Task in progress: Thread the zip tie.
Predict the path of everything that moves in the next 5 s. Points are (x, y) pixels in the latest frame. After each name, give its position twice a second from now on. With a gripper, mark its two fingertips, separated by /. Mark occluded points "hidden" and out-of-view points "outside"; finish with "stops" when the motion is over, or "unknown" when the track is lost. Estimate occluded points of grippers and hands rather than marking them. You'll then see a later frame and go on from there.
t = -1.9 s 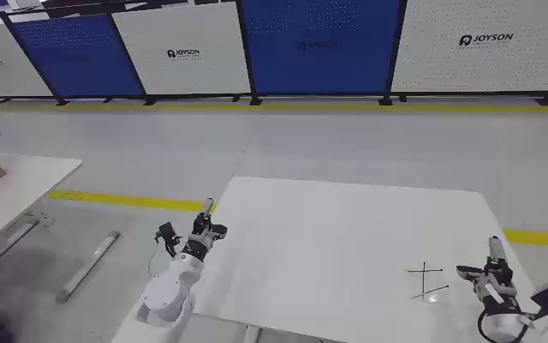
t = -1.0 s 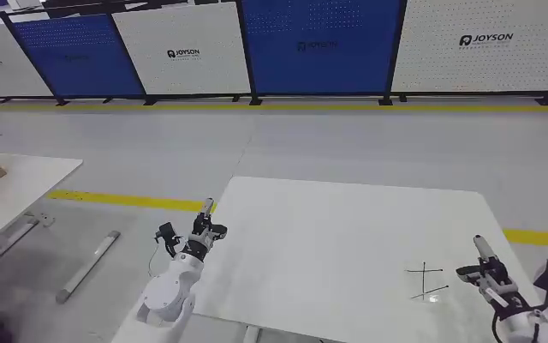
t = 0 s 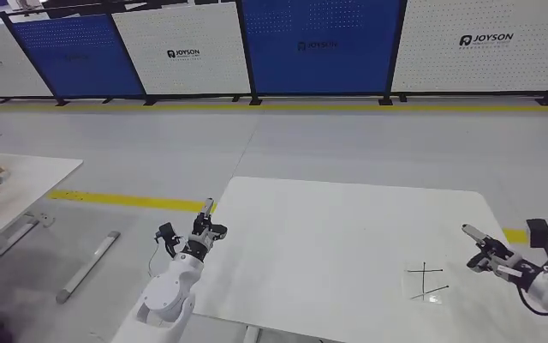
robot's right gripper: (464, 226)/(470, 259) (461, 228)/(469, 261) (451, 257)/(468, 281) (442, 264)/(461, 285) (439, 264)/(455, 283) (448, 274)/(457, 288) (455, 274)/(464, 290) (449, 277)/(458, 292) (442, 276)/(450, 289) (440, 280)/(447, 290) (441, 282)/(447, 290)

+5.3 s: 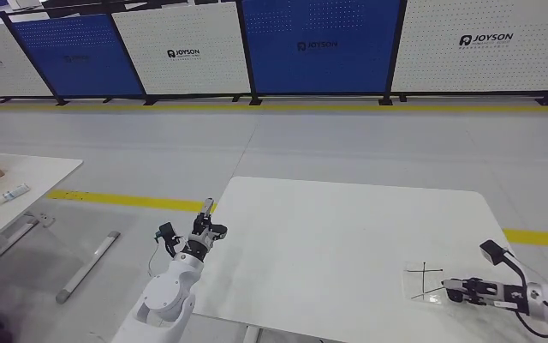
black zip tie: (430, 292) (429, 292) (429, 291) (433, 285) (431, 279) (418, 273) (418, 273) (409, 273) (394, 274) (378, 274) (367, 262)
robot's left gripper: (220, 225)/(209, 197) (220, 225)/(209, 197) (220, 225)/(209, 197) (220, 225)/(209, 197) (220, 225)/(209, 197) (220, 225)/(209, 197) (220, 225)/(209, 197) (253, 230)/(255, 202) (260, 234)/(269, 213) (286, 244)/(308, 233) (295, 247)/(318, 237)
robot's right gripper: (442, 283)/(447, 290) (442, 284)/(445, 289) (444, 286)/(444, 286) (449, 280)/(449, 280) (450, 276)/(450, 277) (436, 269)/(436, 269) (436, 269)/(436, 269) (436, 269)/(436, 269) (421, 259)/(421, 259) (396, 270)/(396, 270) (387, 255)/(387, 255)

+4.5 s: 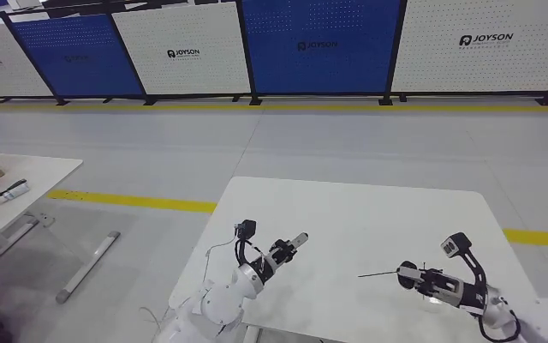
black zip tie: (378, 274) (367, 262) (356, 250) (352, 247) (347, 250) stops
robot's left gripper: (286, 244)/(308, 233) (295, 247)/(318, 237) (303, 247)/(326, 236) (329, 264)/(348, 251) (336, 263)/(347, 241) (339, 260)/(348, 235) (341, 263)/(351, 237) (346, 256)/(352, 240) (351, 250)/(352, 250) (341, 251)/(344, 231) (339, 258)/(342, 231)
robot's right gripper: (396, 270)/(396, 270) (387, 255)/(387, 255) (373, 251)/(373, 252) (363, 252)/(363, 252) stops

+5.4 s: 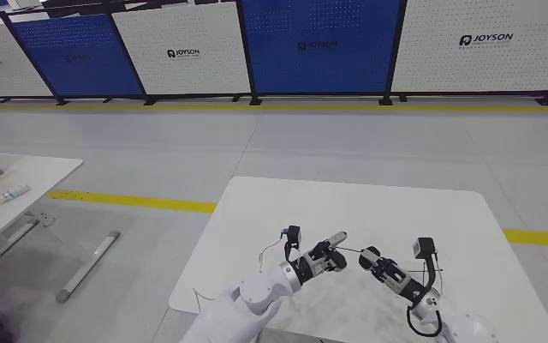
black zip tie: (345, 249) (344, 248) (344, 248) (342, 247) (330, 243) (321, 239) (313, 235) (317, 241) (319, 236) (309, 235) (314, 245)
robot's left gripper: (342, 256)/(344, 230) (351, 246)/(352, 245) (352, 246)/(352, 246) (350, 245)/(350, 245) (333, 240)/(334, 240) (329, 233)/(329, 233) (320, 228)/(320, 227) (323, 237)/(323, 237) (324, 232)/(324, 232) (308, 231)/(308, 231) (320, 241)/(320, 241)
robot's right gripper: (360, 250)/(360, 250) (360, 250)/(360, 250) (360, 250)/(360, 250) (360, 250)/(359, 252) (396, 243)/(381, 259) stops

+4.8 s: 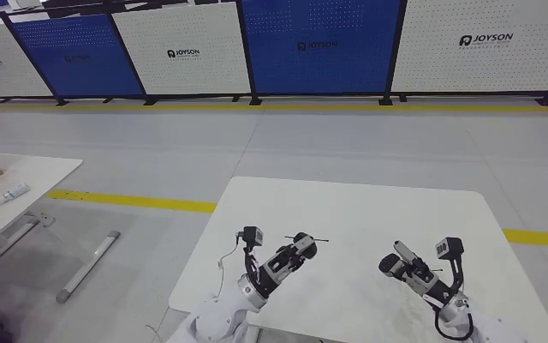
black zip tie: (307, 239) (326, 254) (321, 250) stops
robot's left gripper: (313, 235)/(313, 235) (332, 251)/(332, 251) (326, 245)/(326, 245) stops
robot's right gripper: (396, 243)/(381, 259) (396, 243)/(381, 259) (396, 243)/(381, 260) (402, 240)/(391, 254) (413, 235)/(415, 255) (405, 239)/(423, 250) (393, 240)/(429, 251) (395, 258)/(435, 256) (404, 277)/(442, 264) (403, 287)/(443, 276) (398, 286)/(437, 279)

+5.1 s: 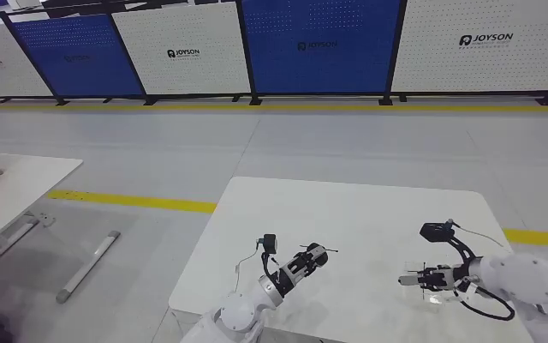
robot's right gripper: (399, 281)/(440, 279) (396, 277)/(442, 279) (396, 277)/(442, 279) (399, 274)/(449, 280) (400, 274)/(450, 280) (408, 277)/(442, 282) (412, 276)/(437, 280) (415, 278)/(431, 280) (415, 280)/(429, 281) (421, 281)/(421, 281) (425, 273)/(425, 273)

